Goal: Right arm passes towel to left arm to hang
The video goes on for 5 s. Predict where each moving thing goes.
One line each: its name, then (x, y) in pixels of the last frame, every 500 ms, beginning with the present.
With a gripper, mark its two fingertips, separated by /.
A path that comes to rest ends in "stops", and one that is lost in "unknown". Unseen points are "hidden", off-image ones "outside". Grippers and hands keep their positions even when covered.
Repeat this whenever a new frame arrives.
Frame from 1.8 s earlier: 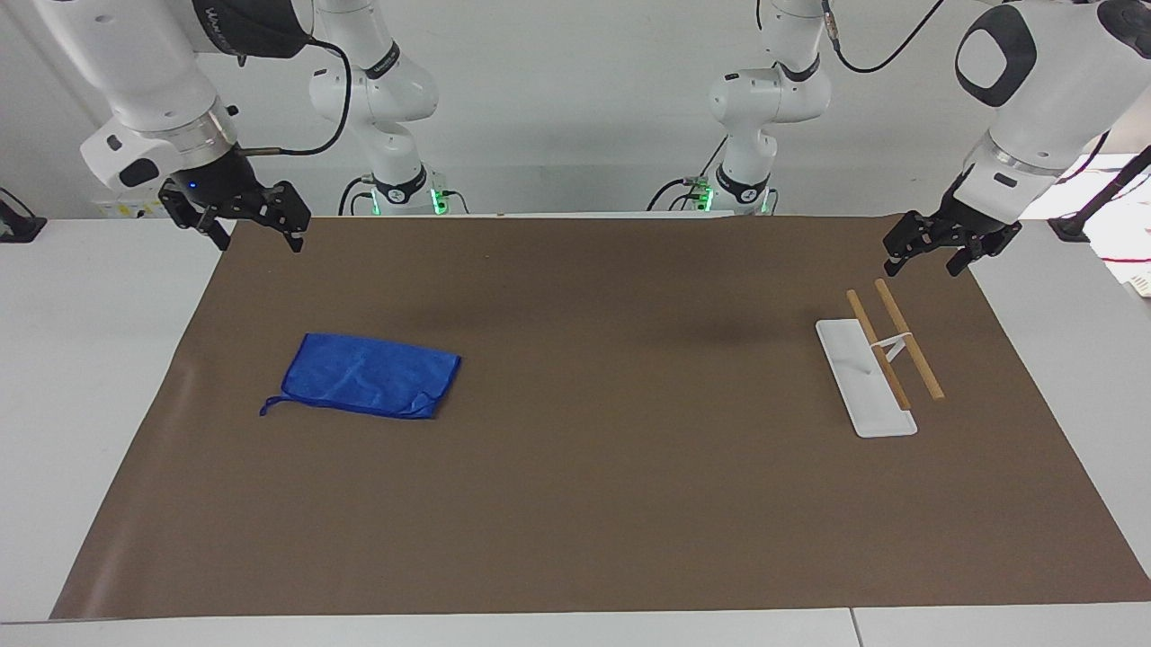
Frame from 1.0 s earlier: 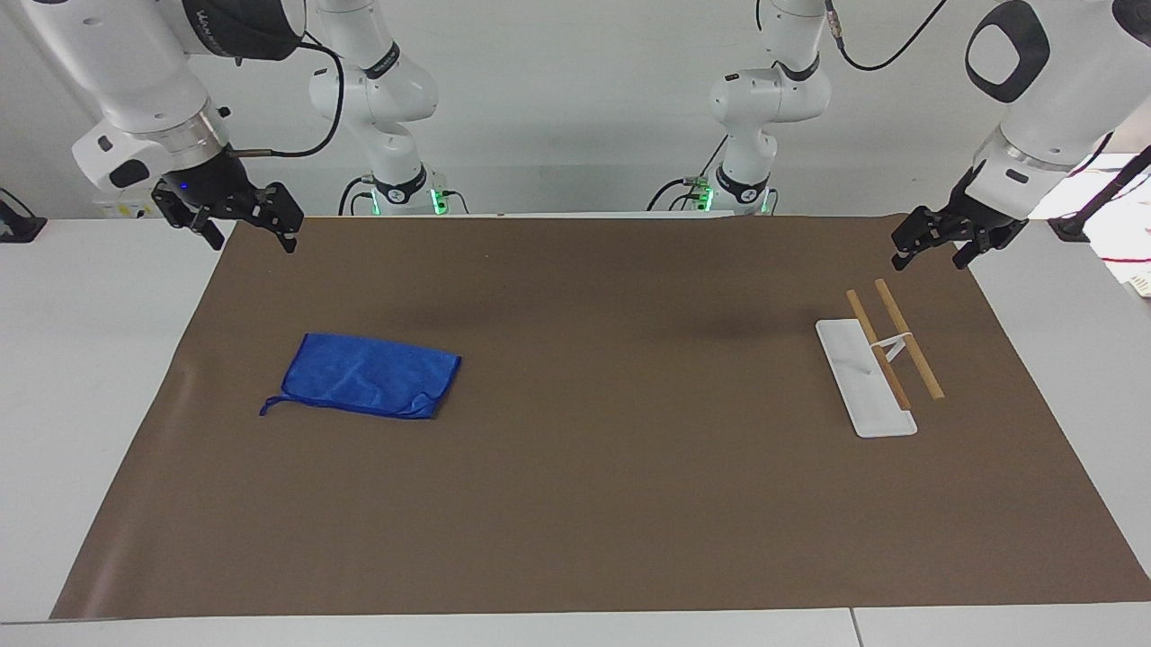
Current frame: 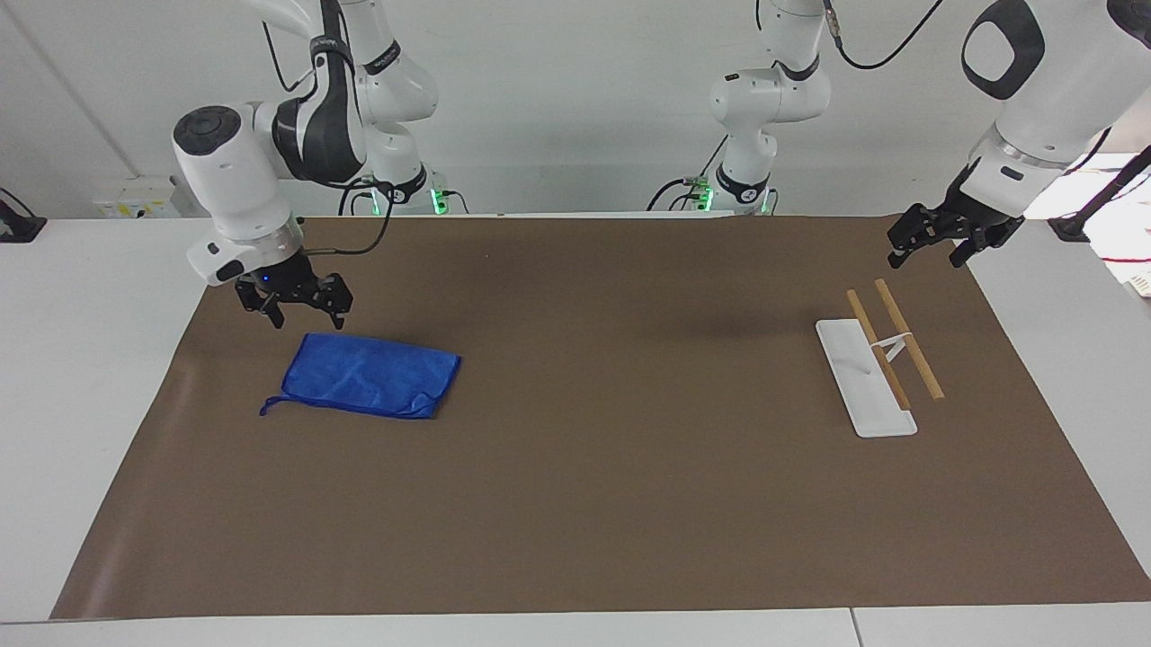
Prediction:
blue towel: (369, 376) (369, 376) (369, 376) (367, 378) (368, 384) (361, 368) (447, 353) (590, 344) (682, 322) (709, 301) (711, 296)
robot's left gripper: (897, 263)/(954, 262) (897, 263)/(954, 262) (897, 263)/(954, 262) (897, 263)/(954, 262) (897, 263)/(954, 262) (902, 264)/(959, 262) (903, 264)/(960, 262) (892, 264)/(948, 262) (831, 273)/(868, 261) (775, 314)/(779, 279) (741, 334)/(728, 294)
robot's right gripper: (282, 326)/(338, 327) (293, 359)/(344, 362) (311, 371)/(358, 374) (317, 376)/(356, 379) (334, 381)/(341, 382) (325, 363)/(333, 364) (417, 339)/(423, 339) (591, 337)/(595, 338) (666, 313)/(668, 316) (697, 292)/(699, 295) (706, 284)/(709, 286)

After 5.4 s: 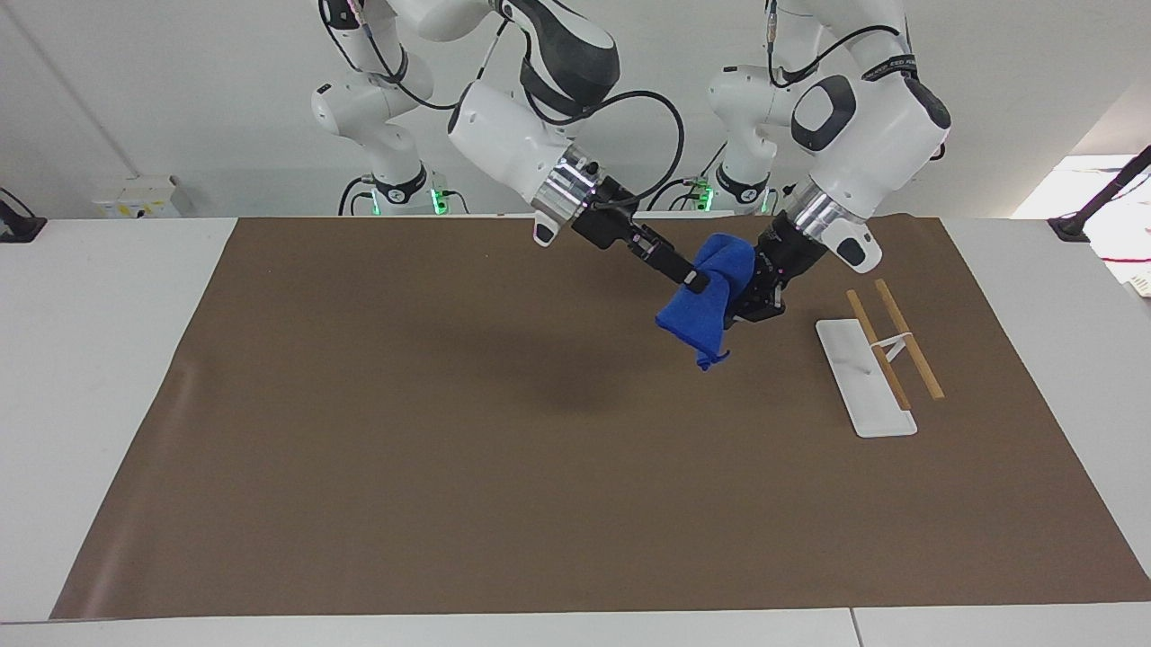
blue towel: (709, 298) (718, 304) (768, 325) (820, 331) (868, 334) (913, 342) (912, 345) (917, 346) (911, 349) (895, 357) (889, 365)
robot's left gripper: (724, 327)/(719, 314) (749, 326)/(749, 326) (793, 335)/(793, 335) (853, 330)/(853, 329) (922, 325)/(922, 324) (965, 331)/(965, 330) (967, 340)/(967, 339) (990, 337)/(989, 337) (980, 334)/(979, 334) (959, 342)/(954, 335) (996, 346)/(979, 312)
robot's right gripper: (705, 287)/(707, 289) (700, 293)/(702, 296) (619, 343)/(648, 344) (490, 392)/(528, 392) (384, 378)/(432, 381) (287, 337)/(346, 344) (232, 270)/(295, 276) (220, 226)/(287, 231) (228, 238)/(294, 243) (245, 239)/(312, 241) (258, 240)/(326, 241)

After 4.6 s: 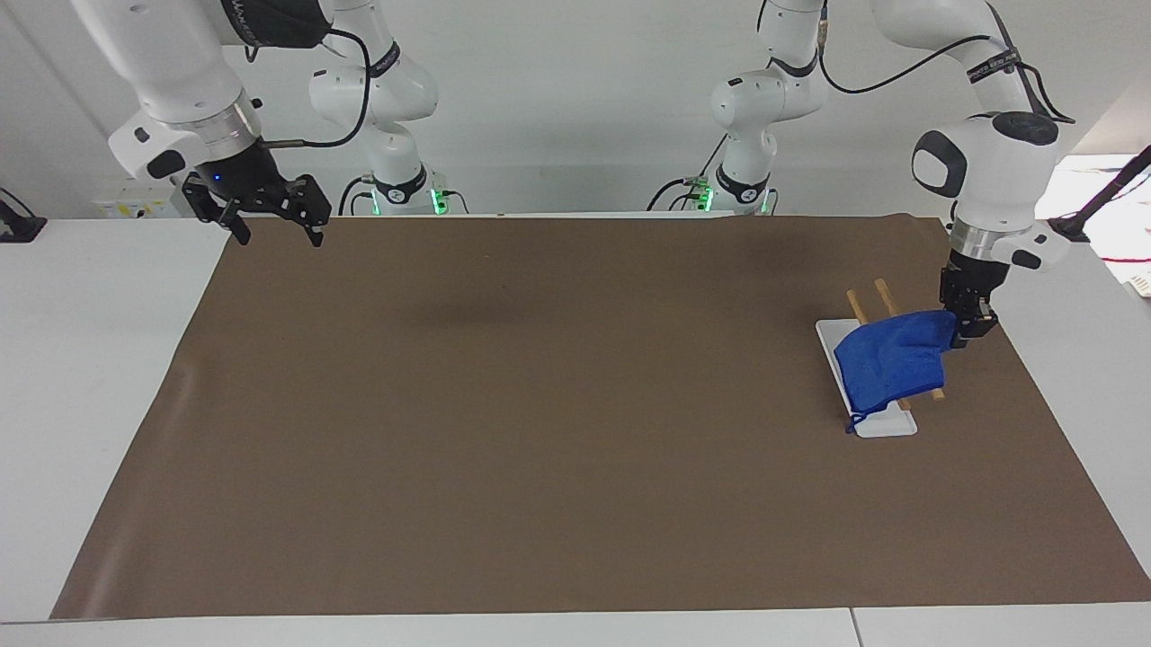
robot's left gripper: (960, 346)/(952, 332) (994, 345)/(984, 310) (938, 337)/(971, 311) (867, 312)/(914, 296) (870, 276)/(924, 267) (900, 272)/(954, 264) (892, 272)/(947, 264) (888, 271)/(944, 264) (888, 259)/(946, 256) stops

